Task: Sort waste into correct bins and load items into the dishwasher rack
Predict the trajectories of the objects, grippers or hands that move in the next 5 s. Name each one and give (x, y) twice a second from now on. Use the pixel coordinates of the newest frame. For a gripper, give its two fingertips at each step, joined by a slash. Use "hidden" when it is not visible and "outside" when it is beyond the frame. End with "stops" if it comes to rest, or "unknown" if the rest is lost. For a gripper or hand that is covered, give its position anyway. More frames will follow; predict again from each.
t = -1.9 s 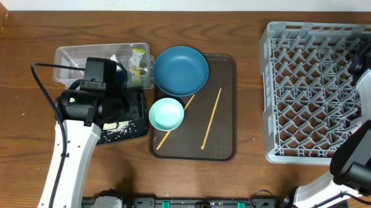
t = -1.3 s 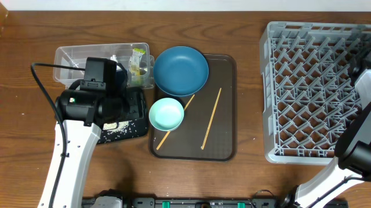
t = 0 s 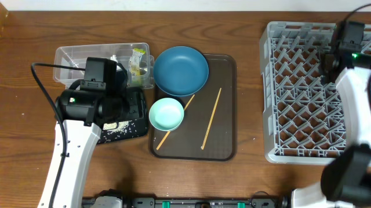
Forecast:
mint green bowl: (166, 114) (166, 114) (167, 115) (177, 110) (218, 84) (328, 36) hidden hidden (346, 48) (337, 55) (327, 60)
wooden chopstick: (176, 122) (176, 122) (176, 123) (180, 123) (184, 122) stops
robot's left gripper: (127, 109)/(146, 107) (109, 121)/(132, 115) (97, 124)/(123, 115) stops
robot's right gripper: (332, 63)/(346, 65) (222, 74)/(235, 71) (182, 111)/(194, 108) (191, 114)/(191, 114) (231, 82)/(231, 82) (349, 55)/(349, 55) outside outside (362, 48)/(362, 48) (331, 48)/(336, 47) (314, 52)/(325, 50)

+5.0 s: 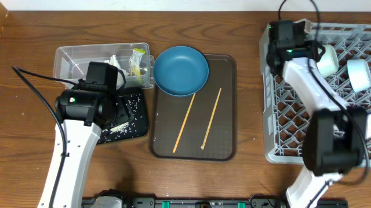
wooden chopstick: (212, 118) (212, 118) (212, 119) (212, 119) (214, 117) (250, 93) (279, 99) hidden hidden hidden hidden
robot's right gripper: (312, 52)/(323, 50) (236, 82)/(252, 81) (202, 115)/(217, 115) (210, 124)/(215, 124) (215, 124)/(215, 124) (250, 98)/(250, 98) (286, 105)/(286, 105) (278, 113)/(287, 113) (248, 92)/(260, 92) (190, 112)/(202, 110) (183, 124)/(195, 123)

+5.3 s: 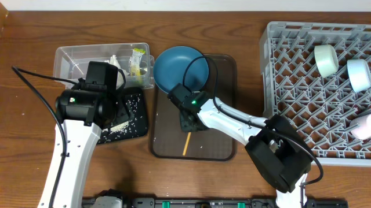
wooden chopstick: (192, 124) (209, 122) (235, 115) (262, 107) (283, 102) (281, 104) (279, 107) (278, 109) hidden (278, 109) (278, 109)
dark blue plate: (181, 71) (181, 71) (181, 71) (181, 71) (181, 71) (181, 71) (181, 71) (182, 75) (184, 85) (239, 50) (290, 46)
robot's right gripper: (191, 125)/(201, 124) (211, 124)/(211, 124) (232, 105)/(232, 105) (292, 96)/(292, 96) (281, 103)/(282, 103) (276, 103)/(285, 103) (245, 64)/(256, 63) (204, 75)/(214, 74) (213, 79)/(213, 79) (286, 41)/(286, 41) (363, 43)/(363, 43)

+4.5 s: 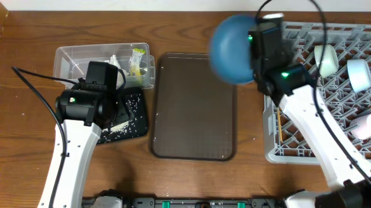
dark blue plate: (239, 50) (290, 46) (328, 43) (314, 43) (299, 46) (283, 51) (284, 58) stops
robot's left gripper: (97, 122)/(124, 112) (97, 122)/(124, 112) (97, 122)/(124, 112) (97, 122)/(124, 112) (97, 122)/(124, 112) (97, 122)/(124, 112) (97, 122)/(124, 112) (97, 122)/(124, 112) (97, 121)/(124, 111) (114, 124)/(141, 121) (113, 128)/(140, 126)
robot's right gripper: (286, 41)/(286, 41) (363, 43)/(363, 43) (343, 46)/(343, 46) (327, 46)/(327, 46) (292, 61)/(301, 58) (289, 69)/(295, 68) (280, 65)/(292, 67) (300, 66)/(315, 70) (313, 87)/(333, 95) (291, 94)/(318, 100) (295, 105)/(326, 112)

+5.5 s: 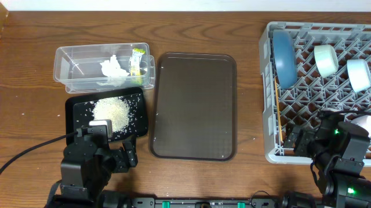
dark blue plate: (285, 60) (285, 60) (285, 60) (285, 60) (285, 60) (284, 60) (280, 61) (277, 62) stops
robot's right gripper: (288, 125)/(321, 132) (287, 127)/(320, 134) (288, 127)/(320, 134) (279, 131)/(313, 132) (280, 141)/(315, 141) (278, 120)/(312, 121) (273, 116)/(307, 115) (268, 119)/(300, 116) stops

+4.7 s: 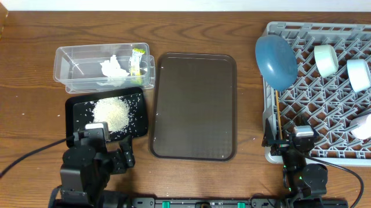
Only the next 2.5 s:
robot's left gripper: (102, 139)/(130, 138) (105, 126)/(130, 124) (108, 118)/(133, 118) stops

